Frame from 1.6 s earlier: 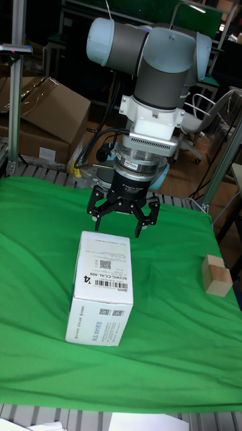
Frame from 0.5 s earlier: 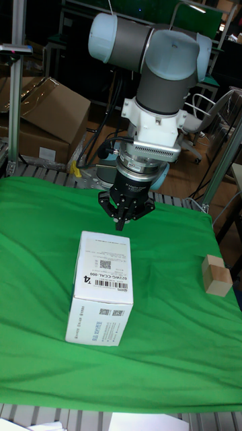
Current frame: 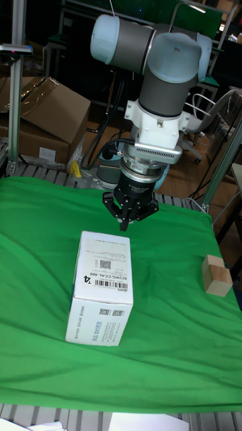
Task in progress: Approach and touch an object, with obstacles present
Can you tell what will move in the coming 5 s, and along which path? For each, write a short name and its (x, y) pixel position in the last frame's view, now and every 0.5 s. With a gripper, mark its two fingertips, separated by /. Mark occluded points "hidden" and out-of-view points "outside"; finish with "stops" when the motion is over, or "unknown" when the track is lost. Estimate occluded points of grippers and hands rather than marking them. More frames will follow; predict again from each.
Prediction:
black two-finger gripper: (122, 230)/(124, 231) (123, 232)/(126, 232) (124, 233)/(127, 233) (124, 235)/(127, 235) (123, 236)/(126, 236) (122, 234)/(124, 235) (123, 233)/(126, 234) (128, 236)/(130, 236) (134, 243)/(137, 243) (138, 248)/(141, 249) (137, 252)/(140, 253)

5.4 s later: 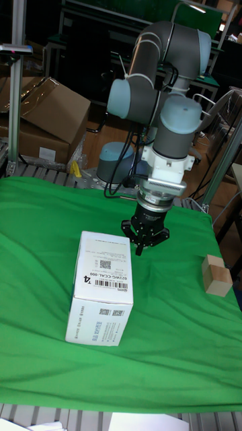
black two-finger gripper: (137, 255)/(140, 255) (133, 258)/(135, 259) (129, 262)/(132, 263) (127, 263)/(130, 264) (127, 262)/(129, 263) (126, 262)/(129, 262) (125, 263)/(128, 263) (123, 264)/(126, 265) (121, 265)/(124, 266) (119, 267)/(121, 267) (118, 266)/(120, 267)

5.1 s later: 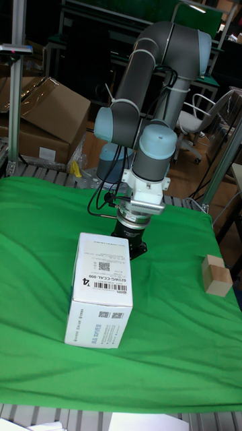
black two-finger gripper: (117, 266)/(119, 267) (115, 265)/(117, 266) (112, 264)/(114, 264) (109, 263)/(111, 263) (104, 261)/(107, 262) (100, 260)/(102, 260) (96, 258)/(98, 259) (93, 253)/(95, 254) (91, 246)/(94, 247) (91, 237)/(94, 238) (99, 220)/(102, 220)

